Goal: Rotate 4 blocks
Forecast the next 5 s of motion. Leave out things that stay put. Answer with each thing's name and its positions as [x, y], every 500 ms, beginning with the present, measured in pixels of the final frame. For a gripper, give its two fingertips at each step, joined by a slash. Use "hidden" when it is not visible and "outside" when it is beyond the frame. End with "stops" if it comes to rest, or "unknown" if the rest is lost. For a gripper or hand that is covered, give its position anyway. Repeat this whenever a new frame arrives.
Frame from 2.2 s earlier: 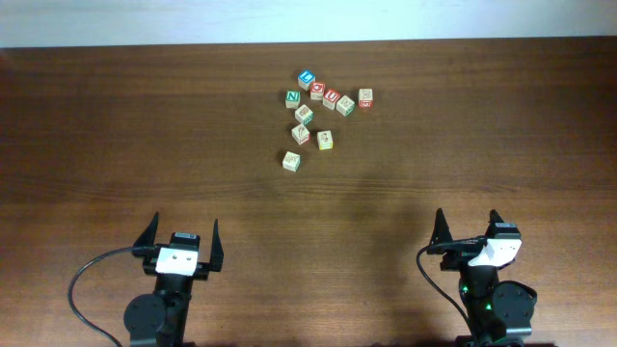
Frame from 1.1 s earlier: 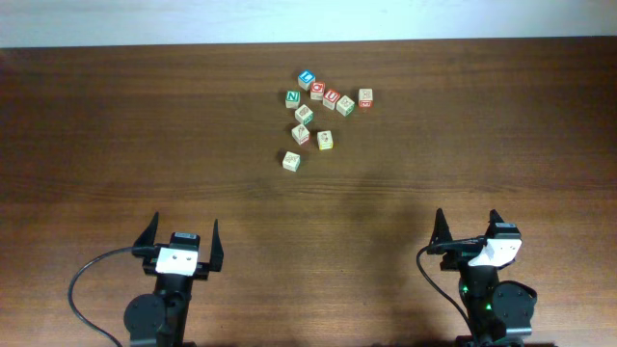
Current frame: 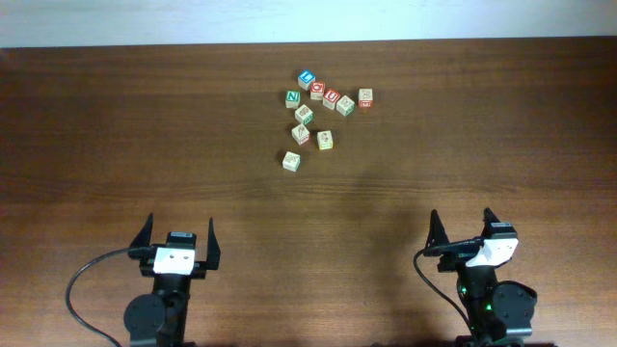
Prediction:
yellow-sided wooden block: [325, 140] [325, 140] [325, 140] [325, 140] [325, 140] hidden [353, 182] [353, 182] [353, 182] [353, 182] [362, 181]
pale wooden block: [291, 161] [291, 161] [291, 161] [291, 161] [291, 161] [291, 161] [291, 161] [292, 162] [294, 163] [299, 168] [327, 183]
robot's left gripper: [154, 215]/[208, 219] [141, 206]/[201, 210] [134, 189]/[197, 195] [152, 140]/[207, 145] [184, 114]/[231, 117] [184, 115]/[231, 118] [184, 115]/[231, 118] [173, 117]/[222, 119] [98, 145]/[151, 128] stops
robot's right gripper: [435, 211]/[484, 209] [437, 208]/[487, 205] [442, 206]/[495, 198] [421, 143]/[468, 140] [300, 131]/[335, 122] [321, 135]/[336, 131] [339, 165]/[350, 164] [318, 129]/[347, 129] [281, 149]/[310, 154] [293, 165]/[305, 165] [324, 184]/[340, 183]

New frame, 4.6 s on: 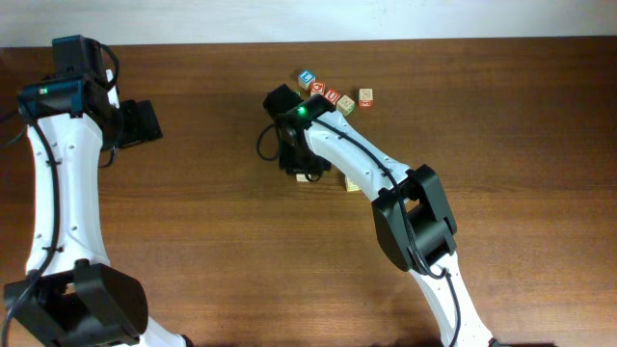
pale wooden block: [303, 173] [334, 185] stops
red-sided wooden block: hidden [301, 134] [301, 134] [301, 134] hidden [314, 171] [308, 187] stops
green-sided wooden block: hidden [304, 115] [304, 115] hidden hidden hidden hidden [304, 115] hidden [288, 188] [289, 188]
robot's left gripper: [99, 148]/[151, 132] [99, 149]/[151, 132] [99, 149]/[151, 132] [99, 149]/[151, 132] [99, 149]/[151, 132] [99, 149]/[152, 132] [102, 151]/[154, 134] [111, 146]/[161, 129] [111, 146]/[161, 129] [111, 147]/[161, 129] [111, 142]/[162, 124]
robot's right gripper: [298, 171]/[310, 172] [326, 183]/[350, 181] [278, 94]/[308, 95] [287, 128]/[308, 121] [295, 139]/[306, 135] [308, 175]/[319, 174] [295, 173]/[320, 171] [291, 82]/[319, 76] [293, 118]/[308, 113] [272, 188]/[284, 185] [265, 153]/[288, 149]

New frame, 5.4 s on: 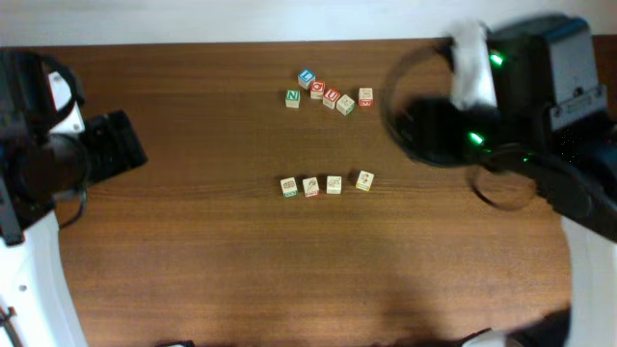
yellow-sided wooden block: [364, 181] [363, 181] [362, 180] [345, 183] [329, 185] stops
pale wooden block: [334, 185] [334, 185] [334, 185] [324, 187] [315, 190] stops
red-sided wooden block: [310, 187] [310, 187] [310, 187] [306, 190] [302, 193] [297, 195] stops
robot's left gripper: [83, 160]/[139, 138] [180, 199]/[212, 183] [243, 197]/[269, 186] [264, 191]/[289, 181] [275, 197]/[299, 190] [244, 170]/[276, 163] [169, 167]/[191, 153] [180, 166]/[204, 153] stops
robot's right gripper: [393, 120]/[431, 118] [381, 173]/[396, 176] [372, 177]/[386, 180] [356, 183]/[369, 184] [338, 189]/[351, 189] [332, 171]/[348, 171] [281, 162]/[284, 161] [279, 178]/[281, 177] [289, 146]/[294, 146] [305, 179]/[308, 179] [317, 155]/[322, 155]

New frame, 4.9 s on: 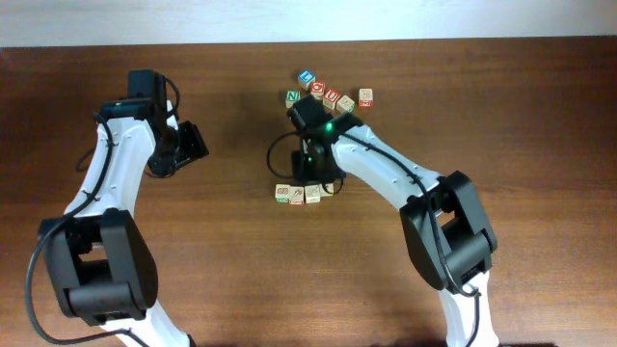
green-sided wooden block: [282, 193] [282, 193] [282, 193] [282, 193] [282, 193] [283, 192] [290, 182] [290, 181] [290, 181] [289, 190] [290, 191]
robot's left gripper: [180, 167]/[204, 154] [180, 167]/[204, 154] [183, 166]/[202, 156] [249, 182]/[249, 182] [267, 199]/[267, 199] [272, 198]/[274, 198] [267, 196]/[283, 193] [249, 148]/[254, 148] [279, 166]/[280, 166] [291, 178]/[292, 178] [265, 190]/[266, 190]
robot's right gripper: [305, 177]/[312, 176] [320, 172]/[320, 172] [340, 153]/[351, 154] [343, 190]/[346, 191] [341, 193]/[344, 194] [332, 197]/[336, 197] [338, 194]/[341, 194] [342, 182]/[345, 182] [342, 200]/[345, 200] [338, 195]/[342, 195] [338, 195]/[342, 195]

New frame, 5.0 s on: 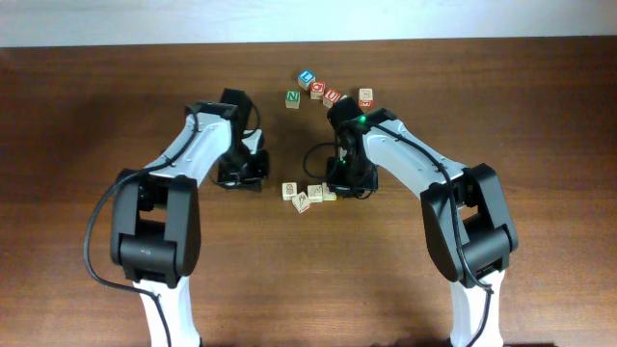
red-sided wooden block: [301, 202] [302, 204] [303, 205] [303, 205] [304, 205] [300, 209] [295, 209] [290, 207] [285, 206] hidden hidden
green-sided wooden block: [289, 191] [296, 190] [302, 189] [302, 189] hidden hidden hidden hidden hidden hidden hidden
robot's left gripper: [261, 189]/[262, 189] [291, 192]/[294, 192] [253, 176]/[256, 176] [156, 156]/[177, 147] stops
robot's right gripper: [338, 195]/[342, 195] [339, 196]/[342, 197] [341, 188]/[347, 188] [296, 201]/[312, 196] [297, 202]/[313, 197] [296, 202]/[308, 198] [296, 208]/[302, 206] [283, 195]/[287, 195] [282, 197]/[290, 195] [276, 215]/[283, 212] [274, 196]/[280, 193]

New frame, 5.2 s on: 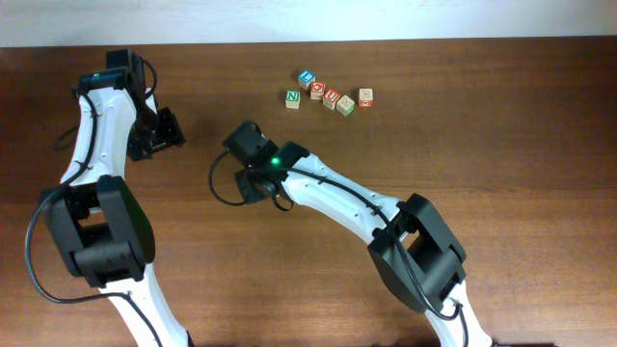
robot's right gripper: [253, 186]/[259, 183] [261, 180]/[267, 178] [274, 182]/[281, 180] [298, 151]/[308, 151] [296, 171]/[303, 171] [292, 173]/[300, 173] [260, 190]/[268, 187] [275, 182]/[282, 180] [277, 165]/[286, 162] [315, 195]/[325, 194] [319, 214]/[328, 213]

